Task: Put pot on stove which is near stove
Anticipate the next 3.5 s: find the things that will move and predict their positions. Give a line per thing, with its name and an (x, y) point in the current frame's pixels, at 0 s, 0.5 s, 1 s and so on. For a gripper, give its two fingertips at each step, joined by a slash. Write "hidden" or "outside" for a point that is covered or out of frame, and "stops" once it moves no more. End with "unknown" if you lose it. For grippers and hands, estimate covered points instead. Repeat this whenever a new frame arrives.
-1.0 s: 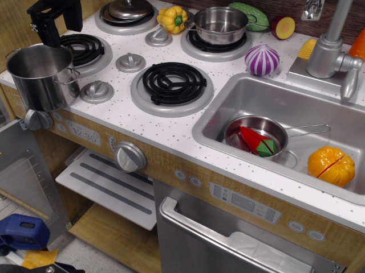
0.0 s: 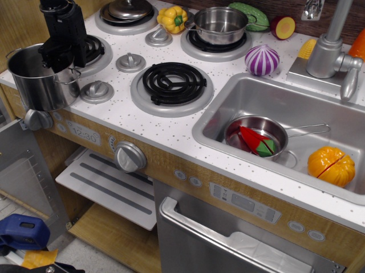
tall steel pot: (44, 77) (45, 82) (51, 63) (50, 49) (55, 39) (56, 37) (53, 30) (61, 30)
black robot gripper: (63, 75)/(81, 66) (62, 73)/(71, 72) (69, 52)/(76, 53) (69, 38)/(77, 40) (76, 28)/(84, 28) (76, 26)/(84, 27) (74, 19)/(82, 20) (80, 17)/(90, 18)

